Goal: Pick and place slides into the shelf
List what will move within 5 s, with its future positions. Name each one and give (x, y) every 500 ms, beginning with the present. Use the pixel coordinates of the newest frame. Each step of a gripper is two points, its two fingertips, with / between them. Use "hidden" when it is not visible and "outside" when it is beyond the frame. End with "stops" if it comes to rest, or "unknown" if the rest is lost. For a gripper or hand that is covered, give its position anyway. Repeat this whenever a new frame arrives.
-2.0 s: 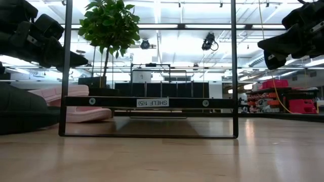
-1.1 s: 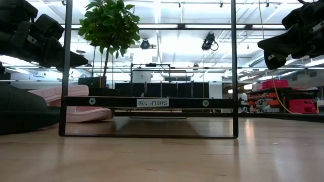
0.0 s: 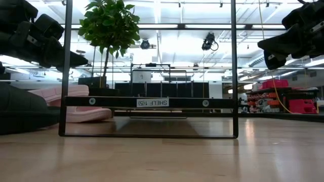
robot's left gripper: (87, 62)/(85, 61) (87, 62)/(85, 61) (87, 62)/(85, 61) (87, 61)/(85, 60) (85, 48)/(83, 45) (87, 29)/(84, 25) (95, 25)/(92, 21) (81, 57)/(80, 55) (66, 73)/(66, 72) (70, 61)/(69, 61) (71, 58)/(70, 56)
robot's right gripper: (259, 45)/(258, 46) (259, 45)/(258, 46) (259, 45)/(258, 46) (259, 45)/(258, 45) (259, 42)/(258, 42) (260, 22)/(259, 23) (244, 12)/(243, 12) (209, 18)/(208, 19) (201, 25)/(201, 25) (204, 30)/(204, 31) (205, 30)/(204, 30)

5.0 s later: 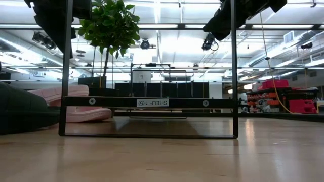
robot's left gripper: (71, 58)/(70, 56) (64, 68)/(63, 66) (62, 73)/(65, 71) (57, 79)/(58, 77) (48, 89)/(45, 91) (11, 65)/outside outside outside outside outside outside
robot's right gripper: (205, 30)/(204, 31) (205, 31)/(205, 31) (207, 38)/(205, 42) (207, 37)/(204, 43) (207, 37)/(204, 43) (207, 37)/(204, 43) (207, 37)/(204, 43) (207, 37)/(204, 43) (207, 38)/(205, 44) (211, 50)/(209, 54) (214, 56)/(212, 60)

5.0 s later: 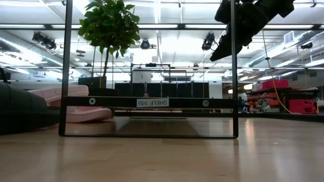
robot's right gripper: (214, 56)/(212, 60) (214, 56)/(212, 60) (214, 56)/(212, 60) (213, 57)/(212, 61) (218, 54)/(216, 60) (221, 51)/(218, 57) stops

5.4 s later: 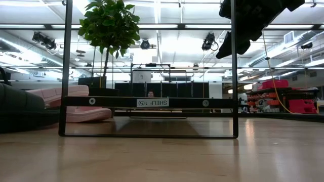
robot's right gripper: (221, 52)/(218, 57) (221, 51)/(218, 57) (221, 51)/(218, 57) (222, 53)/(219, 58) (222, 53)/(219, 58) (222, 52)/(219, 58) (230, 72)/(227, 76) (223, 58)/(220, 65) (207, 12)/(203, 26) (208, 6)/(203, 21) (209, 11)/(204, 25)

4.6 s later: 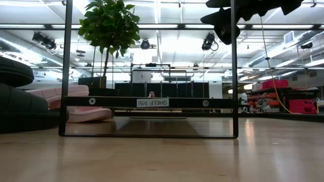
black slide sandal: (14, 72) (14, 72) (14, 72) (14, 72) (14, 72) (14, 72) (14, 72) (13, 72) (12, 73) (10, 74) (8, 76)
robot's left gripper: outside outside (58, 21)/(60, 20) (52, 34)/(56, 33) (56, 36)/(59, 35) (40, 49)/(44, 50) (44, 50)/(54, 50) (43, 62)/(58, 61) (46, 64)/(60, 61) (21, 72)/(39, 76) (6, 83)/(21, 95)
robot's right gripper: (208, 7)/(203, 21) (209, 12)/(204, 26) (210, 14)/(205, 27) (210, 14)/(205, 28) (210, 14)/(205, 28) (210, 14)/(205, 28) (211, 18)/(206, 31) (212, 19)/(207, 32) stops

